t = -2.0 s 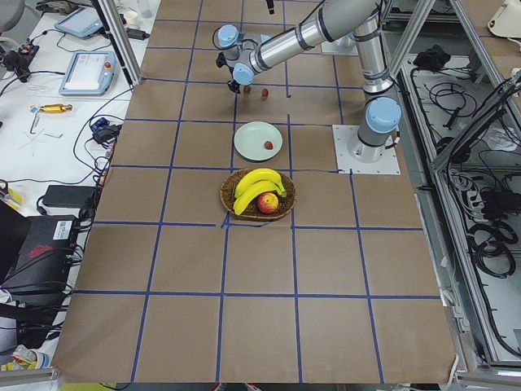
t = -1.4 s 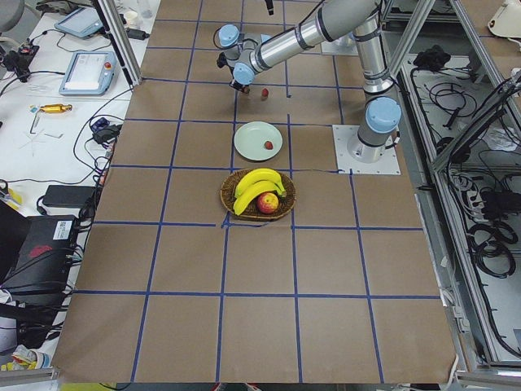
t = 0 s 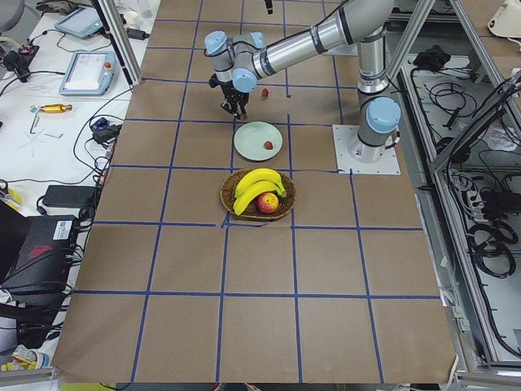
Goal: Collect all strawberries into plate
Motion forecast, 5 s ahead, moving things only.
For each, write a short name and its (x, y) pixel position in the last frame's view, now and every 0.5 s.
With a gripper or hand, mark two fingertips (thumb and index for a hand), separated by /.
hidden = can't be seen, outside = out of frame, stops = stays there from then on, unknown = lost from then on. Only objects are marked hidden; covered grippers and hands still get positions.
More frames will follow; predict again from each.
red strawberry: (243, 116) (246, 133) (249, 146) stops
human hand: outside outside outside outside outside outside outside outside outside (503, 272)/(501, 278) (474, 225)/(470, 231)
robot's left gripper: (239, 119)/(244, 115) (247, 140)/(253, 136) (242, 141)/(254, 130) (237, 124)/(246, 109) (249, 102)/(251, 89) (255, 87)/(254, 73) (262, 94)/(259, 80) (264, 99)/(261, 86) (266, 100)/(264, 90) (268, 99)/(266, 91) (268, 98)/(267, 94)

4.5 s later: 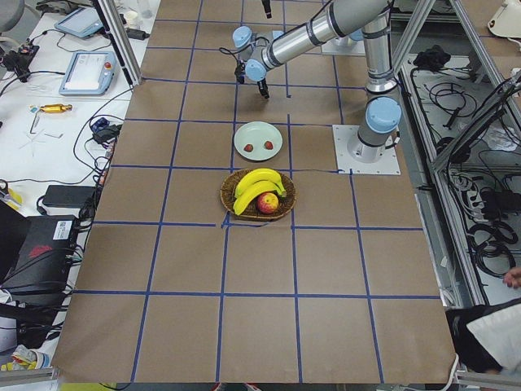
red strawberry: (265, 93) (262, 93) (260, 94) (258, 103) (257, 120) (254, 129) (250, 131) stops
human hand: (506, 275)/(503, 282) (477, 229)/(473, 234) (448, 182)/(442, 187) (440, 151)/(434, 155) (455, 135)/(450, 138) outside outside outside outside (462, 133)/(457, 135) outside
robot's left gripper: (268, 99)/(266, 90) (268, 98)/(267, 94) (265, 96)/(265, 92) (256, 107)/(257, 102) (257, 127)/(258, 122) (256, 137)/(260, 126) (237, 124)/(242, 111) (230, 92)/(232, 79) (247, 70)/(249, 56) (251, 66)/(255, 51) (251, 64)/(256, 49)
robot's right gripper: (269, 19)/(267, 6) (269, 19)/(267, 6) (268, 18)/(266, 6) (268, 18)/(266, 6) (268, 19)/(266, 6) (268, 19)/(266, 7) (266, 16)/(264, 3) (262, 3)/outside outside outside outside

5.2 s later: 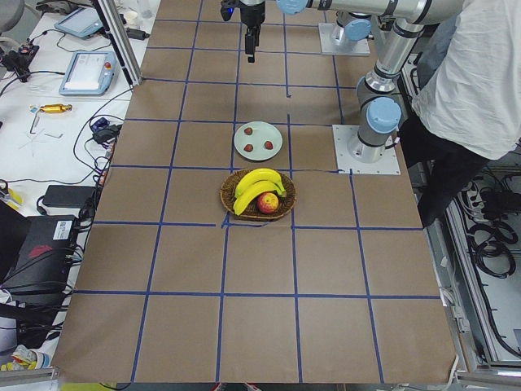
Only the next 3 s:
robot's left gripper: (252, 64)/(255, 49) (249, 68)/(250, 52) (255, 71)/(256, 55) (257, 74)/(257, 59) stops

